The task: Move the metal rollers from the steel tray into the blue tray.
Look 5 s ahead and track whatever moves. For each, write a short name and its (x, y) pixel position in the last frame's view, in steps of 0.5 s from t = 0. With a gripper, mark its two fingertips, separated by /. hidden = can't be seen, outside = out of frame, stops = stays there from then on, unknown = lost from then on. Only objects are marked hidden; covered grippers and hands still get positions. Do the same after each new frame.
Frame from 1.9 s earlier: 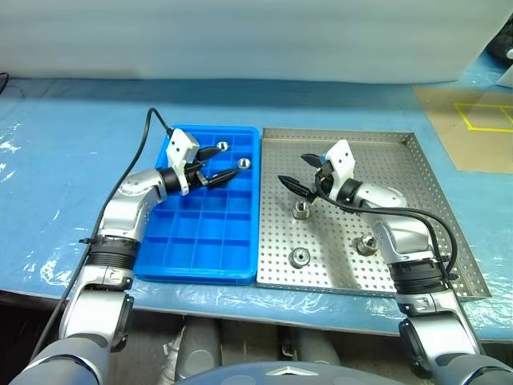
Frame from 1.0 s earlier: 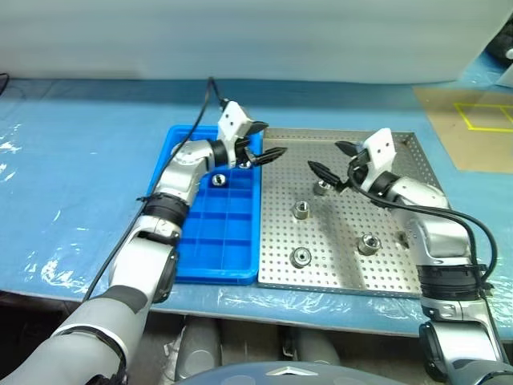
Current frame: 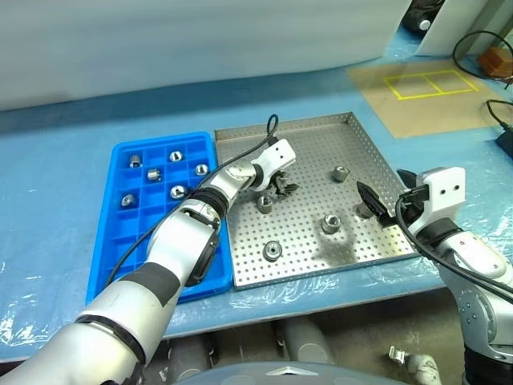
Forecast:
metal roller: (281, 180) (275, 182) (271, 182) (269, 179) (252, 168) (206, 163) (172, 179) (172, 196) (172, 213) (174, 222) hidden
metal roller: (265, 205) (261, 204) (257, 204) (258, 204) (269, 205) (294, 208) (310, 210) (308, 211) (307, 212) (307, 212) (297, 208)
metal roller: (273, 250) (269, 249) (267, 249) (267, 250) (276, 252) (295, 256) (309, 258) (308, 258) (307, 258) (307, 257) (298, 254)
metal roller: (331, 224) (325, 220) (321, 218) (322, 219) (334, 225) (359, 238) (375, 248) (374, 248) (373, 248) (373, 246) (364, 239)
metal roller: (341, 173) (332, 171) (325, 170) (326, 169) (342, 174) (375, 187) (397, 197) (396, 197) (396, 197) (398, 198) hidden
metal roller: (366, 209) (358, 205) (356, 201) (357, 201) (359, 202) hidden hidden hidden hidden hidden hidden
left gripper: (287, 172)/(299, 187) (281, 174)/(291, 187) (277, 176)/(286, 183) (277, 170)/(285, 179) (265, 159)/(273, 172) (221, 151)/(227, 166) (183, 164)/(193, 179) (184, 166)/(196, 183) (186, 167)/(199, 186) (214, 163)/(227, 185) (289, 165)/(297, 186)
right gripper: (398, 170)/(357, 181) (395, 175)/(356, 184) (366, 186)/(332, 201) (362, 186)/(328, 202) (343, 179)/(313, 197) (305, 167)/(283, 188) (278, 161)/(261, 185) (272, 168)/(257, 194) (266, 175)/(253, 202) (279, 177)/(265, 203) (330, 177)/(306, 197)

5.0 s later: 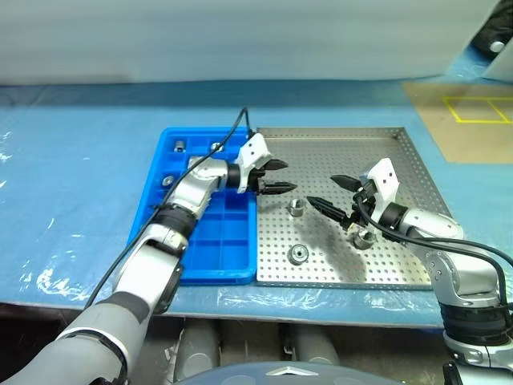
metal roller: hidden hidden hidden hidden (144, 237) hidden (166, 226) (180, 217) (175, 220) (175, 222) (151, 235)
metal roller: (297, 208) (291, 207) (286, 206) (288, 205) (287, 205) (285, 168) (200, 171) (189, 184) (202, 196) (203, 201) (177, 210)
metal roller: (298, 254) (293, 253) (289, 252) (289, 252) (289, 250) (286, 251) (305, 256) (317, 258) (312, 257) (312, 257) (294, 252)
metal roller: (364, 239) (357, 235) (351, 233) (354, 233) (353, 231) (348, 230) (370, 243) hidden hidden (378, 249) (358, 235)
metal roller: hidden hidden (364, 182) (364, 183) (361, 181) (358, 179) (395, 192) (409, 202) (403, 201) (403, 200) (374, 185)
metal roller: hidden hidden hidden hidden hidden hidden hidden (434, 249) (430, 246) hidden (394, 221)
left gripper: (289, 165)/(297, 186) (290, 183)/(291, 203) (290, 198)/(284, 217) (292, 200)/(289, 218) (293, 200)/(290, 216) (290, 160)/(288, 181) (202, 163)/(208, 181) (192, 177)/(200, 191) (205, 180)/(217, 201) (256, 138)/(269, 165) (313, 195)/(308, 225)
right gripper: (330, 177)/(306, 197) (341, 184)/(314, 202) (350, 190)/(320, 206) (351, 192)/(321, 208) (350, 190)/(321, 207) (331, 181)/(304, 201) (277, 160)/(261, 185) (248, 168)/(240, 198) (257, 169)/(246, 197) (277, 164)/(263, 191) (369, 192)/(338, 210)

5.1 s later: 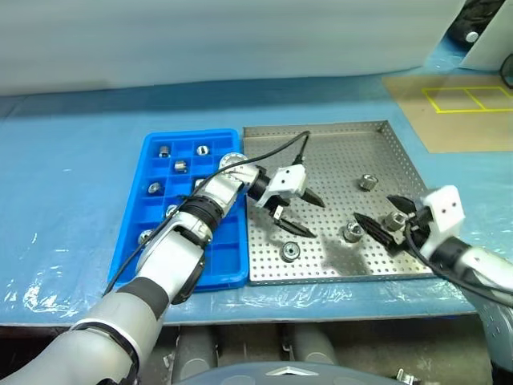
metal roller: (147, 237) hidden (135, 249) (134, 249) hidden (163, 229) hidden hidden (177, 220) hidden hidden
metal roller: (172, 212) hidden (160, 220) (160, 220) hidden (190, 206) (201, 201) (203, 201) (205, 200) hidden hidden
metal roller: (290, 251) (280, 249) (279, 248) (284, 222) (271, 186) (204, 172) (183, 233) (183, 239) (196, 245) (181, 254) hidden
metal roller: (354, 232) (341, 225) (338, 223) (339, 224) (345, 226) (370, 241) hidden hidden (380, 251) (365, 241) (350, 229)
metal roller: (368, 182) (351, 176) (348, 175) (349, 175) (355, 178) hidden (403, 201) (404, 201) hidden hidden (364, 180)
metal roller: (394, 221) (379, 211) (376, 209) (377, 210) hidden hidden (429, 246) (430, 247) hidden hidden (390, 217)
left gripper: (325, 206)/(316, 237) (298, 234)/(280, 260) (301, 253)/(285, 273) (306, 221)/(300, 240) (293, 180)/(290, 200) (225, 161)/(227, 184) (204, 219)/(205, 241) (200, 225)/(204, 246) (216, 178)/(228, 209) (285, 172)/(289, 201) (300, 189)/(295, 221)
right gripper: (387, 197)/(354, 213) (392, 209)/(355, 222) (389, 209)/(354, 223) (376, 195)/(343, 211) (350, 170)/(321, 189) (293, 160)/(274, 184) (244, 190)/(242, 224) (241, 198)/(243, 233) (250, 193)/(250, 225) (325, 193)/(306, 218) (358, 219)/(331, 235)

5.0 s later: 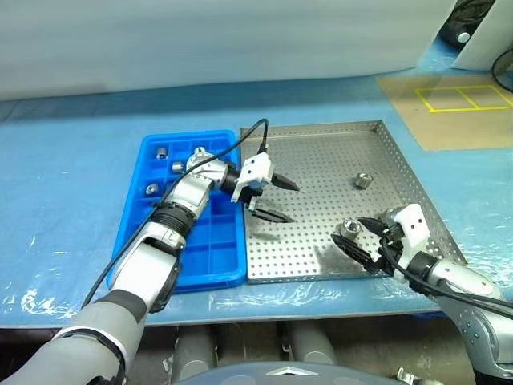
metal roller: hidden hidden (147, 239) (154, 234) (172, 223) (177, 221) (177, 219) (176, 220) (170, 222) hidden hidden
metal roller: hidden hidden (172, 213) (180, 209) (199, 201) (204, 200) (205, 199) (203, 200) (198, 202) (186, 206) (179, 208)
metal roller: hidden (172, 260) (170, 261) (176, 257) (192, 248) (196, 245) (196, 244) (195, 245) (190, 247) (180, 252) (175, 254)
metal roller: (350, 229) (354, 232) (341, 225) (303, 191) (244, 187) (235, 206) (227, 219) (225, 216) (219, 221) (209, 224) (203, 225)
metal roller: (364, 180) (367, 183) (366, 182) (376, 187) (402, 200) (407, 204) (410, 205) (406, 204) (398, 201) hidden hidden
metal roller: (390, 217) hidden hidden hidden (426, 245) (432, 249) (433, 251) (430, 250) (421, 246) (408, 234) (398, 226)
left gripper: (300, 189)/(295, 221) (289, 191)/(285, 223) (260, 185)/(256, 216) (227, 164)/(228, 197) (170, 176)/(182, 203) (168, 189)/(182, 217) (175, 200)/(187, 230) (198, 190)/(209, 220) (254, 173)/(262, 202) (265, 175)/(270, 205) (268, 178)/(272, 208)
right gripper: (358, 219)/(331, 235) (356, 221)/(333, 234) (337, 213)/(325, 222) (298, 180)/(288, 192) (236, 177)/(232, 192) (225, 197)/(224, 213) (215, 211)/(216, 228) (245, 188)/(242, 203) (321, 146)/(305, 161) (353, 152)/(332, 162) (377, 164)/(354, 168)

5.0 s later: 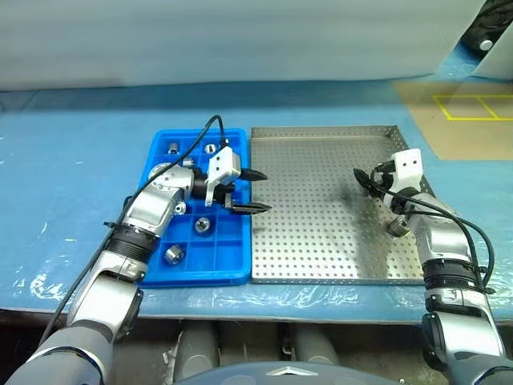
metal roller: hidden hidden (154, 233) (154, 231) (172, 221) (177, 219) hidden hidden hidden hidden (145, 237)
metal roller: (179, 208) (180, 208) (179, 208) (181, 207) (199, 201) (204, 198) (204, 198) hidden hidden hidden (170, 212)
metal roller: (175, 254) (175, 254) (174, 255) (176, 254) (191, 246) (195, 244) (188, 247) (172, 256) (167, 259) stops
metal roller: (203, 225) (203, 225) (203, 225) (204, 225) (220, 220) (227, 220) (222, 222) (205, 226) (199, 229) stops
metal roller: hidden (371, 184) (362, 183) (286, 168) (248, 191) (249, 196) (251, 201) hidden hidden hidden (219, 206)
metal roller: (398, 226) (400, 227) (397, 227) hidden (426, 245) (432, 250) (432, 249) hidden (391, 221) (390, 221) (347, 198)
left gripper: (268, 178)/(272, 208) (264, 182)/(269, 211) (260, 184)/(264, 213) (221, 167)/(228, 197) (176, 192)/(188, 221) (184, 187)/(197, 218) (222, 183)/(229, 214) (285, 190)/(285, 221) (289, 193)/(289, 225) (278, 195)/(277, 226) (254, 186)/(256, 216)
right gripper: (377, 164)/(354, 168) (372, 171)/(352, 175) (359, 172)/(344, 177) (270, 155)/(261, 167) (228, 182)/(225, 196) (235, 176)/(230, 193) (277, 175)/(266, 192) (358, 194)/(337, 206) (398, 213)/(374, 219) (391, 213)/(371, 219) (348, 190)/(330, 200)

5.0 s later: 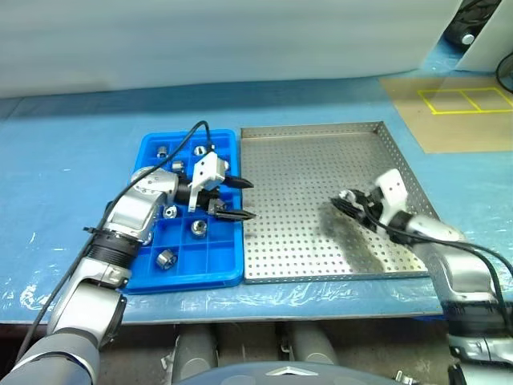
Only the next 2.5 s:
metal roller: (145, 237) (166, 225) (183, 216) (186, 214) (181, 217) (175, 219)
metal roller: (170, 212) (192, 203) (210, 197) (214, 196) (208, 197) (201, 198)
metal roller: (166, 259) (186, 249) (200, 241) (204, 240) (200, 241) (194, 243)
metal roller: (199, 228) (220, 222) (232, 219) (236, 218) (231, 218) (224, 220)
metal roller: (219, 206) (240, 203) (257, 201) (261, 201) (256, 201) (249, 201)
metal roller: (347, 198) (272, 224) (248, 233) (256, 250) (252, 250) (245, 249)
left gripper: (254, 186)/(256, 216) (202, 196)/(209, 227) (189, 210)/(203, 241) (196, 199)/(209, 231) (213, 183)/(225, 213) (228, 165)/(240, 192)
right gripper: (348, 190)/(330, 200) (264, 217)/(261, 237) (238, 227)/(242, 246) (246, 222)/(253, 253) (271, 184)/(267, 211) (297, 152)/(281, 175)

